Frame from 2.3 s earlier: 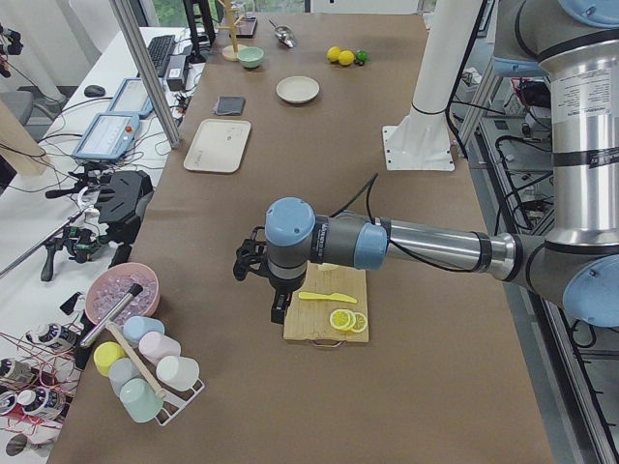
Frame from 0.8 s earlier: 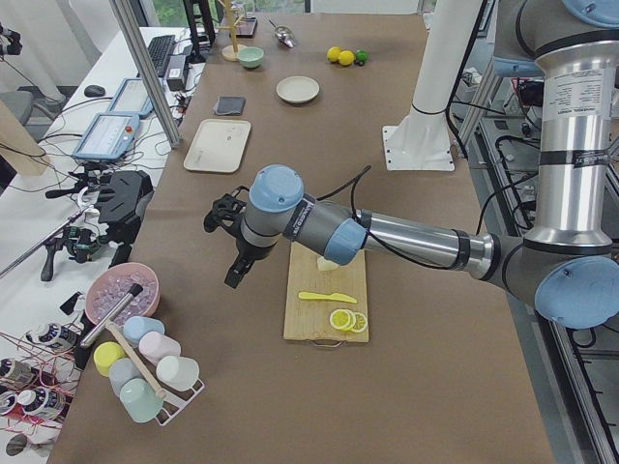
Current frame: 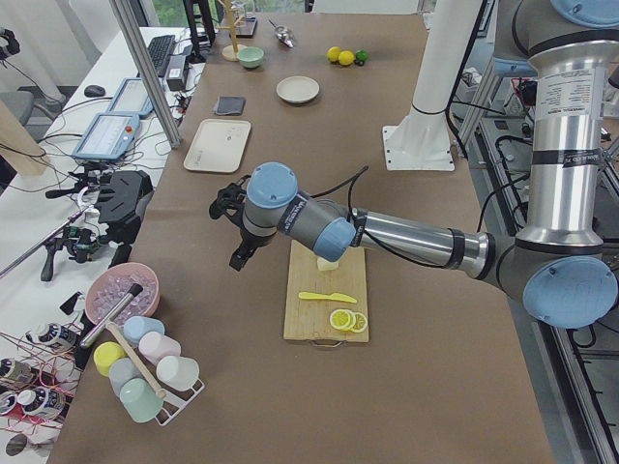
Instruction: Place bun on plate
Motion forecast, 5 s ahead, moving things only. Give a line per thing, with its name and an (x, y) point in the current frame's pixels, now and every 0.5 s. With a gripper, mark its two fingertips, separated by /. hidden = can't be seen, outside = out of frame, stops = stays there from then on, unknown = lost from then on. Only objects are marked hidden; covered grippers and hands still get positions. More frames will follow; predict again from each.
round cream plate: (298, 90) (298, 90) (298, 90) (296, 90) (294, 91) (295, 107) (299, 130) (303, 137) (307, 144) (309, 149) (309, 149)
robot's left gripper: (240, 264)/(261, 237) (241, 261)/(263, 235) (241, 260)/(263, 235) (241, 260)/(262, 234) (240, 259)/(261, 233) (238, 256)/(258, 230) (237, 256)/(257, 230) (237, 257)/(258, 230) (241, 258)/(260, 231) (272, 258)/(282, 231) (309, 272)/(316, 246)
robot's right gripper: (310, 15)/(312, 9) (302, 51)/(306, 45) (295, 77)/(300, 72) (301, 83)/(304, 79) (302, 82)/(302, 81) (299, 86)/(299, 86) (309, 115)/(309, 115) (320, 133)/(321, 133) (311, 121)/(318, 115) (285, 73)/(292, 65) (291, 45)/(293, 37)

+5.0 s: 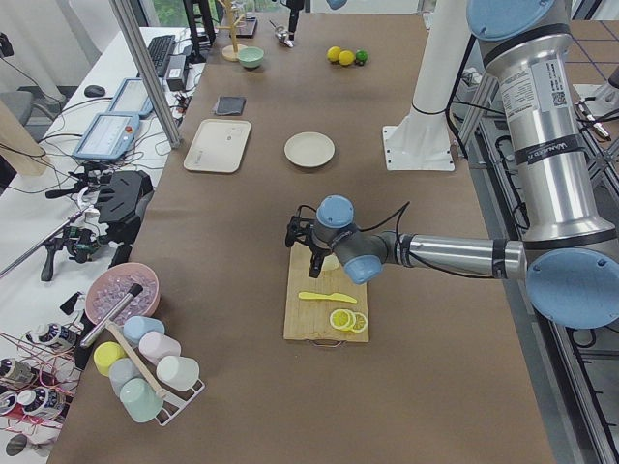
small pale bun: (328, 262) (328, 262) (328, 262) (328, 262) hidden hidden hidden hidden (313, 154) (313, 154) hidden
robot's left gripper: (309, 272)/(316, 246) (323, 275)/(327, 251) (325, 274)/(328, 257) (324, 258)/(324, 255) (311, 218)/(312, 216) (303, 175)/(303, 173) (313, 151)/(313, 150) (314, 154)/(315, 144) (314, 152)/(316, 132) (311, 148)/(313, 128) (291, 155)/(296, 139)
robot's right gripper: (291, 45)/(293, 36) (296, 36)/(297, 27) (296, 35)/(298, 27) (298, 28)/(299, 20) (306, 10)/(306, 2) (319, 2)/outside (323, 1)/outside (323, 1)/outside (324, 1)/outside (327, 3)/outside (329, 4)/outside

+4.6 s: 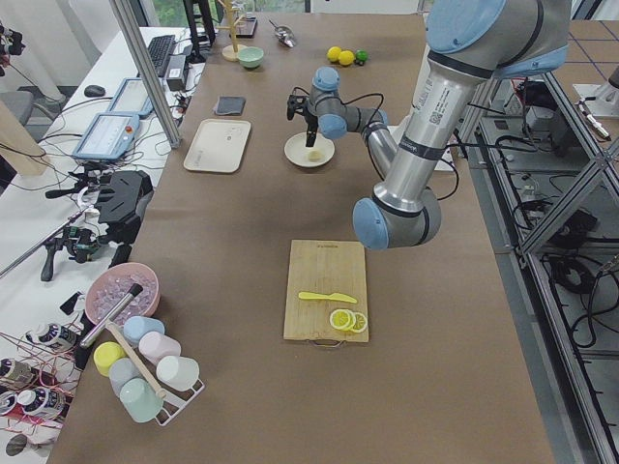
robot's left gripper: (309, 148)/(311, 129) (284, 159)/(291, 143) (247, 206)/(263, 187) (243, 283)/(263, 256) (286, 340)/(298, 305) (304, 355)/(313, 319) (299, 359)/(309, 323) stops

